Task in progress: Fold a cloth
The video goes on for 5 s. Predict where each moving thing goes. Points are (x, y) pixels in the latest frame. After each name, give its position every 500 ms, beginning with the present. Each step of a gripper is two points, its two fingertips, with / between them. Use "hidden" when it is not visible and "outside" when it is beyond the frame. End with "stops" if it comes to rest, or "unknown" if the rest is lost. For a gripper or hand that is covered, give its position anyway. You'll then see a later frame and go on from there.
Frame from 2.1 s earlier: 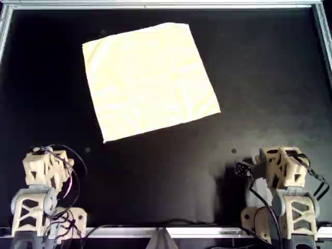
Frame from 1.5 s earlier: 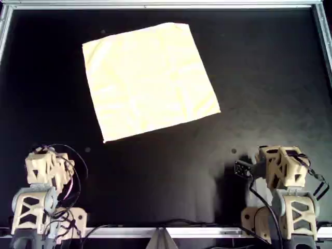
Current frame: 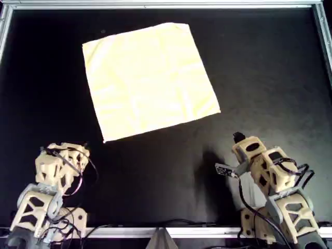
left gripper: (83, 145)/(86, 145) (85, 140)/(90, 140) (93, 142)/(102, 145) (98, 143)/(107, 146) (101, 139)/(111, 144) (105, 134)/(113, 139) (106, 134)/(113, 138) (108, 132)/(113, 136) (110, 132)/(113, 134) stops
right gripper: (234, 135)/(238, 133) (234, 134)/(237, 132) (227, 140)/(231, 138) (212, 133)/(217, 128) (207, 117)/(213, 109) (207, 111)/(212, 101) (212, 109)/(216, 100) (212, 106)/(214, 101) (212, 105)/(214, 102) (213, 106)/(215, 104) (215, 109)/(217, 107)

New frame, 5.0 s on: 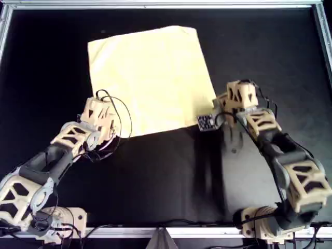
pale yellow cloth: (152, 83) (157, 92) (158, 98) (159, 97) (160, 84) (158, 72) (157, 68) (156, 68) stops
left gripper: (110, 131)/(113, 132) (106, 134)/(108, 135) (105, 139)/(107, 140) (106, 133)/(108, 134) (108, 107)/(111, 108) (101, 79)/(103, 80) (102, 66)/(105, 67) (94, 66)/(98, 67) (93, 68)/(101, 69) stops
right gripper: (215, 109)/(217, 107) (219, 127)/(221, 125) (222, 133)/(223, 131) (222, 134)/(223, 132) (222, 98)/(223, 96) (212, 70)/(213, 68) (205, 55)/(207, 53) (204, 51)/(208, 48) (208, 52)/(215, 45) (212, 53)/(220, 44) (215, 48)/(222, 39)

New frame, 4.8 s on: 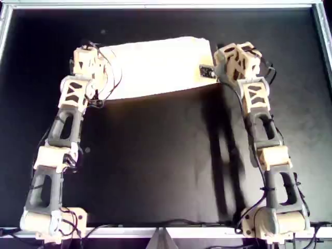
left gripper: (92, 68)/(104, 71) (89, 65)/(101, 66) (86, 62)/(98, 64) (83, 62)/(94, 64) (72, 86)/(82, 88) (70, 107)/(76, 107) (75, 126)/(79, 125) (79, 140)/(83, 139) (80, 141)/(84, 140) (89, 135)/(95, 137) (96, 111)/(106, 115)
right gripper: (213, 53)/(220, 45) (218, 40)/(225, 32) (215, 60)/(219, 51) (228, 56)/(232, 47) (250, 63)/(254, 54) (260, 101)/(264, 92) (261, 121)/(266, 115) (266, 118)/(270, 115) (251, 128)/(255, 126) (234, 110)/(238, 102) (209, 102)/(211, 93)

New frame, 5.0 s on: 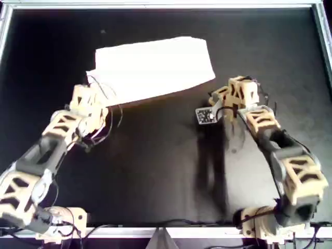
pale yellow cloth: (150, 71) (150, 71) (150, 71) (150, 71) (150, 71) (151, 73) (151, 75) (156, 83) (160, 95) (162, 102) (164, 109)
left gripper: (96, 111)/(106, 115) (99, 104)/(108, 109) (100, 101)/(109, 106) (102, 101)/(109, 105) (104, 101)/(108, 103) (104, 101)/(107, 103) (104, 102)/(106, 103) (102, 108)/(104, 109) (101, 117)/(104, 118) (103, 123)/(105, 124) (104, 129)/(106, 130)
right gripper: (209, 102)/(211, 93) (206, 90)/(209, 80) (201, 82)/(204, 72) (200, 80)/(203, 73) (199, 78)/(201, 74) (199, 79)/(201, 76) (200, 80)/(201, 78) (203, 90)/(205, 88) (208, 106)/(209, 104) (211, 115)/(212, 113) (213, 123)/(215, 121)

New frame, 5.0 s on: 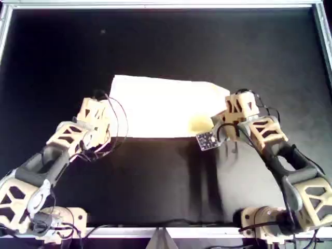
pale yellow cloth: (164, 109) (156, 110) (150, 116) (145, 119) (140, 121) stops
left gripper: (104, 129)/(106, 130) (96, 132)/(99, 133) (91, 139)/(94, 140) (90, 131)/(96, 133) (84, 127)/(91, 130) (67, 131)/(74, 132) (49, 131)/(54, 129) (56, 136)/(59, 133) (64, 140)/(67, 138) stops
right gripper: (213, 123)/(215, 121) (213, 121)/(215, 113) (218, 138)/(221, 129) (223, 128)/(225, 119) (228, 123)/(229, 114) (233, 124)/(236, 115) (242, 125)/(245, 119) (239, 138)/(242, 134) (225, 144)/(228, 138) (211, 142)/(213, 133) (197, 139)/(198, 128)

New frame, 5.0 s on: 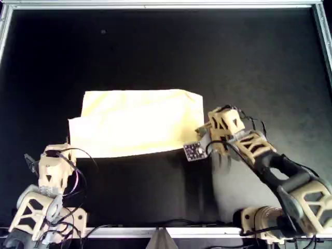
pale yellow cloth: (139, 122) (139, 122) (143, 122) (161, 121) (155, 119) (149, 117) (136, 115) (131, 123) (128, 125) stops
right gripper: (197, 139)/(198, 128) (192, 134)/(193, 125) (198, 128)/(200, 125) (218, 117)/(219, 114) (202, 108)/(204, 105) (187, 99)/(188, 96) (137, 100)/(139, 97) (109, 126)/(110, 123) (104, 130)/(105, 127) (102, 136)/(102, 127) (108, 142)/(107, 132)

